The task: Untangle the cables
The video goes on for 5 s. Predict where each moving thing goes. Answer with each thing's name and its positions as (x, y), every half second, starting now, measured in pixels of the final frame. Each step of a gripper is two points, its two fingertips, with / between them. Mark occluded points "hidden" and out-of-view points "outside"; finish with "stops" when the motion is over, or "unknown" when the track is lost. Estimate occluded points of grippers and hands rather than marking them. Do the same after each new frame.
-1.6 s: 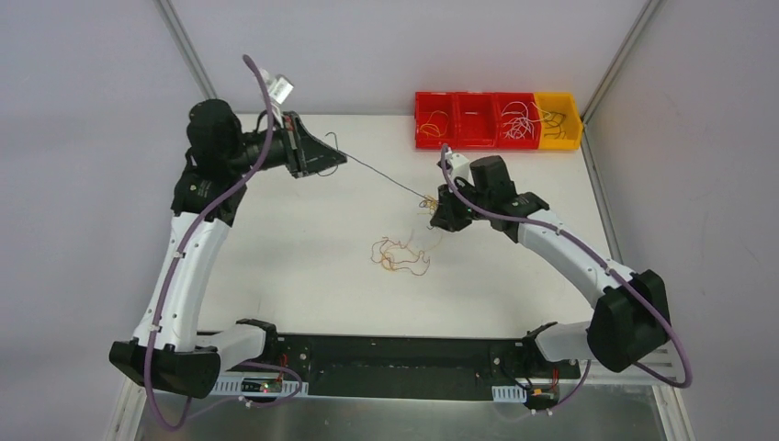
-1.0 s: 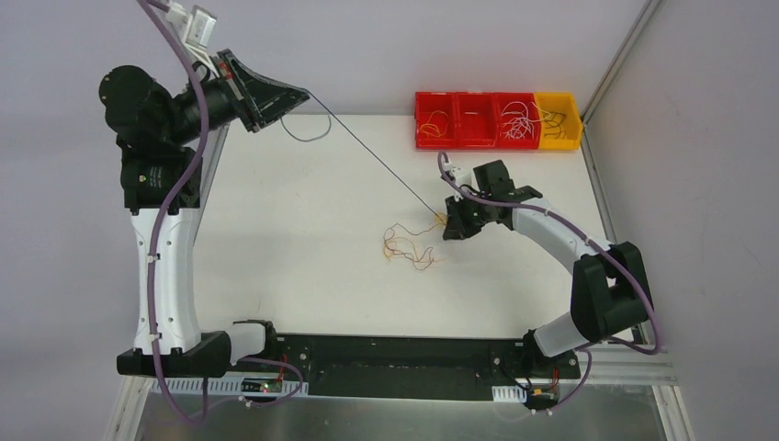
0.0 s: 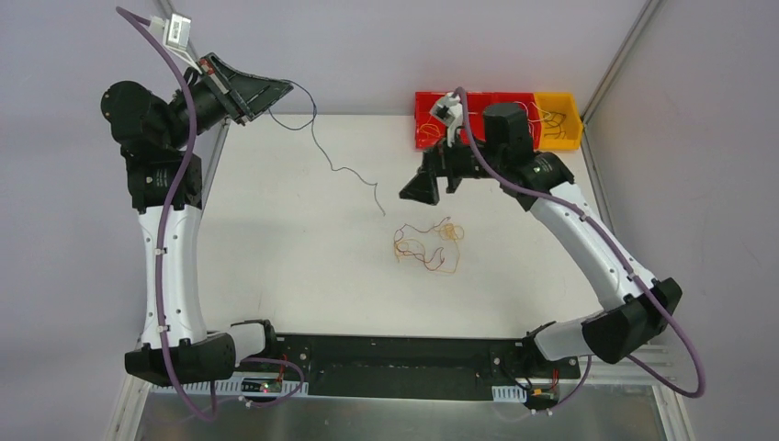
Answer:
dark blue cable: (324, 143) (317, 141) (310, 140) (308, 145) (323, 157) (365, 175) (401, 153) (538, 94) (563, 117) (567, 108) (565, 88)
robot's left gripper: (289, 79)/(290, 79) (325, 87)/(325, 87) (293, 83)/(294, 83) (293, 79)/(294, 79) (282, 85)/(282, 85) (320, 164)/(320, 164) (369, 181)/(382, 187) (313, 166)/(333, 162) (315, 172)/(335, 166) (317, 181)/(337, 174) (318, 187)/(338, 179)
robot's right gripper: (401, 194)/(417, 175) (316, 188)/(332, 169) (335, 184)/(337, 182) (305, 170)/(326, 152) (309, 162)/(309, 162) (354, 121)/(354, 121) (391, 86)/(391, 86) (547, 59)/(547, 59) (581, 91)/(581, 91) (594, 54)/(594, 54) (591, 33)/(591, 33)

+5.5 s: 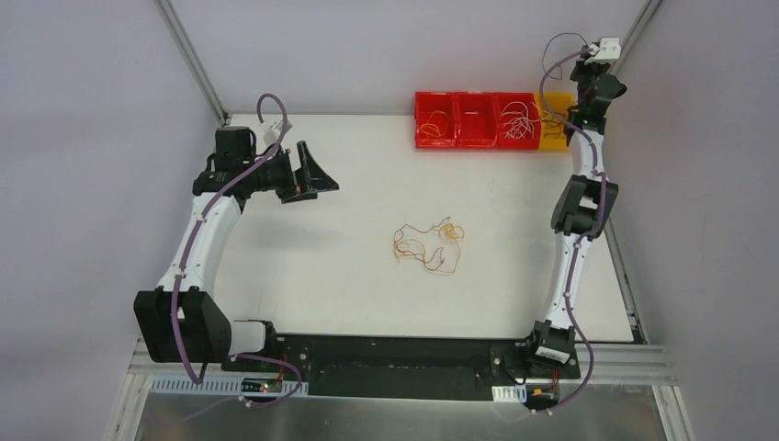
dark blue cable: (562, 69) (559, 110) (559, 116) (559, 118) (561, 121) (561, 121) (561, 120) (557, 115) (552, 112) (553, 118) (555, 120)
robot's right gripper: (585, 46)/(585, 46) (571, 100)/(571, 100) (572, 83)/(586, 82) (572, 86)/(592, 88) (590, 108)/(609, 117) (590, 129)/(601, 137) (586, 135)/(586, 135) (570, 121)/(570, 121) (558, 121)/(558, 121) (558, 113)/(572, 118) (552, 99)/(585, 103)

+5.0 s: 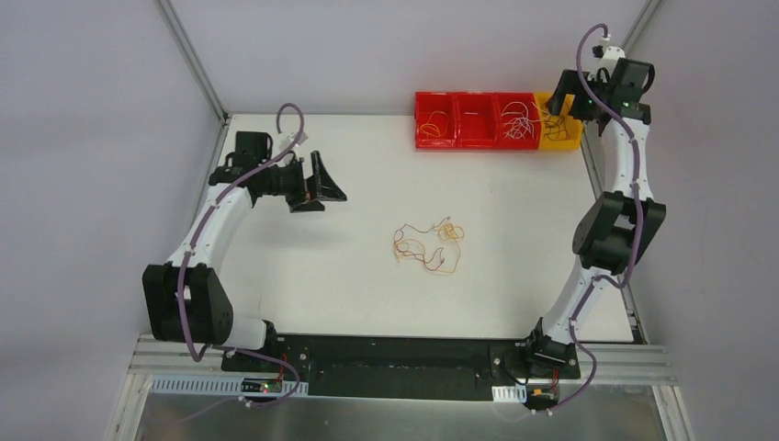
yellow cable: (438, 244) (438, 244) (437, 245) (439, 240) (449, 240) (489, 246) (515, 217) (526, 151) (503, 89) (463, 76) (447, 94)
red cable: (421, 246) (421, 246) (421, 247) (428, 243) (414, 235) (343, 210) (323, 203) (349, 222) (354, 206) (355, 201) (356, 200)
robot's left gripper: (326, 206)/(347, 197) (391, 230)/(405, 227) (399, 237)/(404, 237) (396, 231)/(409, 230) (417, 225)/(418, 225) (321, 191)/(322, 190) (278, 198)/(278, 198) (322, 208)/(323, 208) (327, 197)/(327, 197) stops
robot's right gripper: (547, 104)/(579, 107) (455, 227)/(476, 231) (443, 247)/(455, 249) (457, 251)/(457, 251) (457, 252)/(458, 252) (503, 259)/(503, 259) (535, 244)/(535, 244) (540, 149)/(540, 149) (517, 73)/(517, 73) (479, 50)/(479, 50) (453, 82)/(453, 82)

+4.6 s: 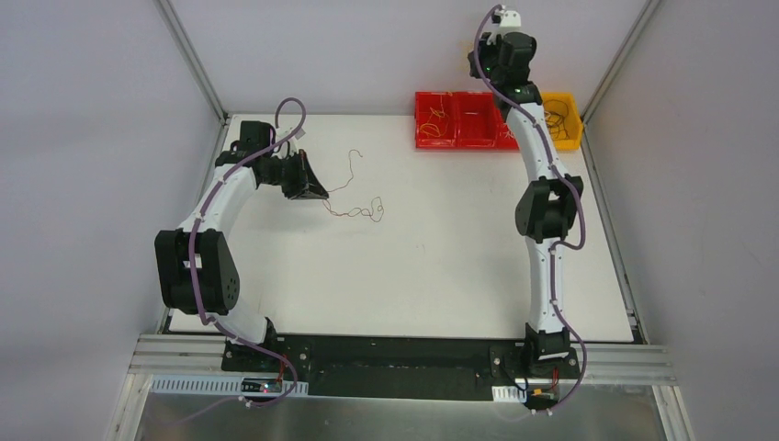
yellow cable: (455, 78) (445, 98) (434, 119) stops
red cable: (355, 200) (357, 200) (358, 200) (369, 206) (384, 214) (395, 223) (395, 225) (394, 227) (395, 231) (401, 241) (406, 250)
robot's left gripper: (328, 195)/(329, 194) (330, 195)/(331, 195) (331, 194)/(332, 194) (338, 199)/(338, 199) (370, 213)/(370, 212) (375, 220)/(375, 220) (374, 221)/(375, 221) (378, 226)/(379, 226) (380, 228)/(381, 228) (382, 230)/(383, 229) (387, 235)/(387, 235)
robot's right gripper: (472, 55)/(472, 55) (449, 89)/(449, 89) (432, 114)/(443, 112) (425, 132)/(449, 119) (383, 254)/(384, 214) (380, 244)/(382, 226) (391, 237)/(391, 237) (396, 235)/(397, 224) (394, 253)/(395, 216) (395, 263)/(395, 221) (393, 257)/(393, 232)

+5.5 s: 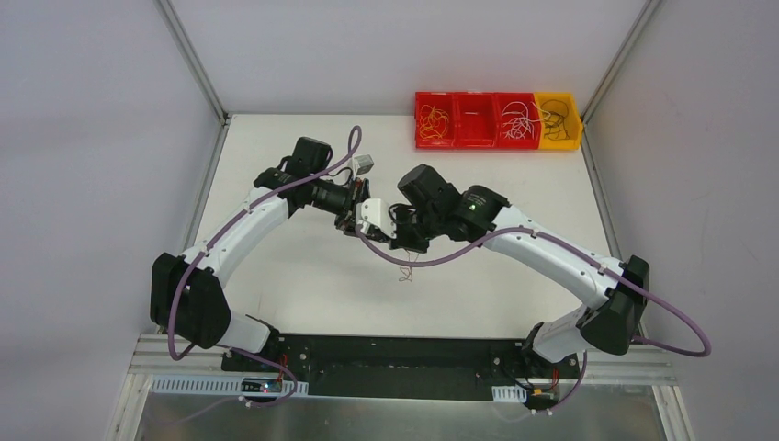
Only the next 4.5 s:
red cable: (400, 250) (441, 180) (469, 116) (471, 117) hidden hidden hidden (480, 125) stops
robot's left gripper: (385, 236)/(389, 233) (327, 193)/(345, 176) (319, 196)/(341, 182) (319, 201)/(341, 186) (320, 202)/(341, 186) (321, 204)/(342, 188) (322, 206)/(343, 189) (322, 209)/(343, 192) (319, 212)/(341, 197) (296, 203)/(326, 197)
robot's right gripper: (394, 245)/(394, 245) (428, 163)/(428, 163) (460, 83)/(460, 83) (481, 86)/(481, 86) (482, 86)/(482, 86) (473, 97)/(473, 97) (479, 91)/(483, 93) (471, 89)/(494, 95) (472, 77)/(503, 82) (513, 121)/(552, 119)

